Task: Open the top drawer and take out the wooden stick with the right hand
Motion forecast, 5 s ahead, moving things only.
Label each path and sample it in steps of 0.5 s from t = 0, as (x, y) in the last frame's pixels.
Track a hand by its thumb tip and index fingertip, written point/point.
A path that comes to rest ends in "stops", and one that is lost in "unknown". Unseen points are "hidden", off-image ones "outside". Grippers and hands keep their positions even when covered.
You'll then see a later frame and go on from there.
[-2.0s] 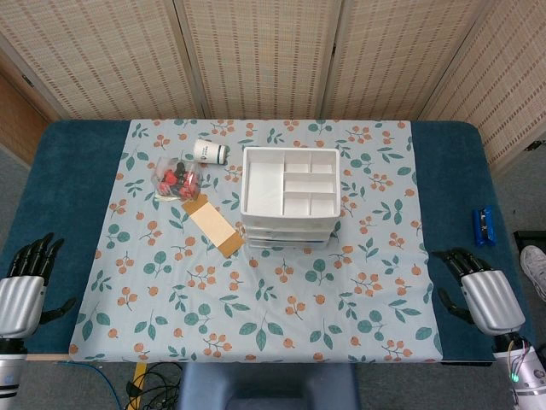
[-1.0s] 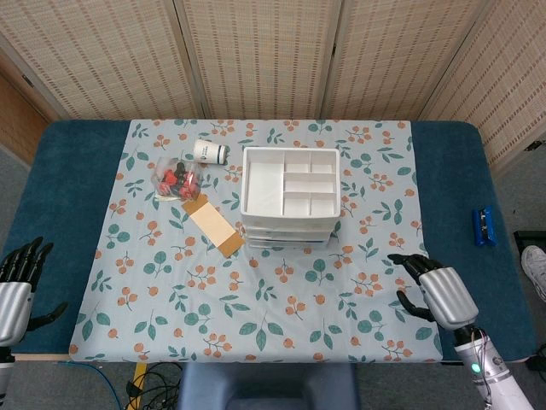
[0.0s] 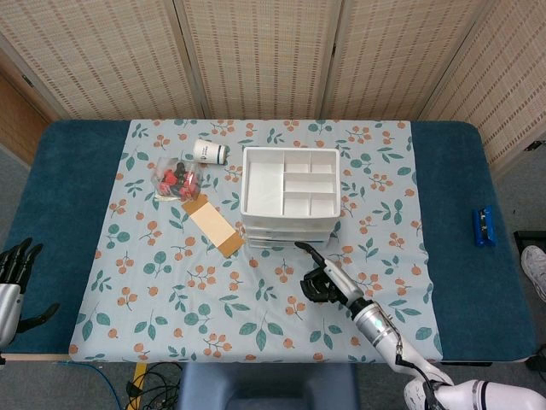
clear plastic drawer: (289, 203) (289, 203) (289, 203) (289, 203) (289, 204) (288, 209) (288, 218) (288, 220) stops
right hand: (302, 283)/(295, 243) (293, 271)/(288, 233) (287, 264)/(282, 227) (283, 261)/(276, 227) (282, 259)/(274, 228) (282, 262)/(272, 234) (285, 275)/(272, 249) (293, 286)/(278, 261) (316, 266)/(301, 239) (326, 263)/(312, 235) (328, 268)/(313, 243)

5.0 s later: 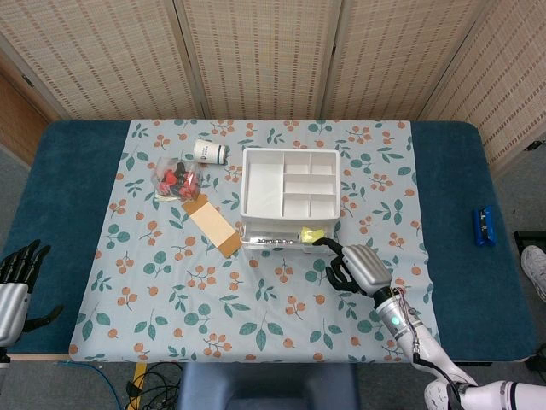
clear plastic drawer: (289, 223) (289, 239) (289, 249) stops
wooden stick: hidden hidden (293, 249) (293, 250) (293, 250) (293, 250) (293, 250) (293, 250) (292, 249) (291, 248) (303, 242)
right hand: (328, 268)/(313, 243) (330, 286)/(315, 262) (335, 296)/(319, 272) (328, 281)/(308, 254) (303, 267)/(287, 244) (292, 256)/(281, 239) (295, 255)/(284, 240) (294, 255)/(284, 241) (292, 253)/(284, 242) (291, 252)/(284, 243) (304, 245)/(297, 237)

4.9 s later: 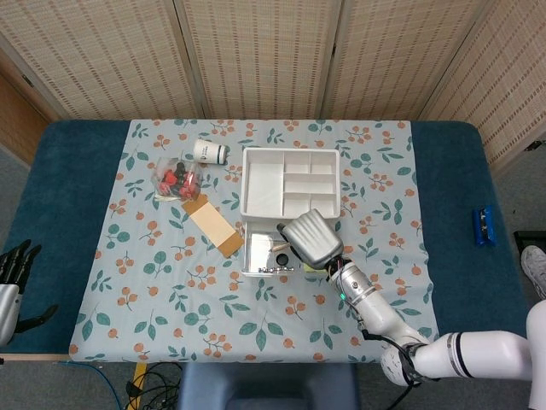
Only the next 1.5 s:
wooden stick: (289, 244) (357, 235) (397, 254) (352, 270)
right hand: (290, 247)/(282, 238) (357, 239)/(356, 230) (398, 258)/(395, 249) (359, 273)/(352, 261)

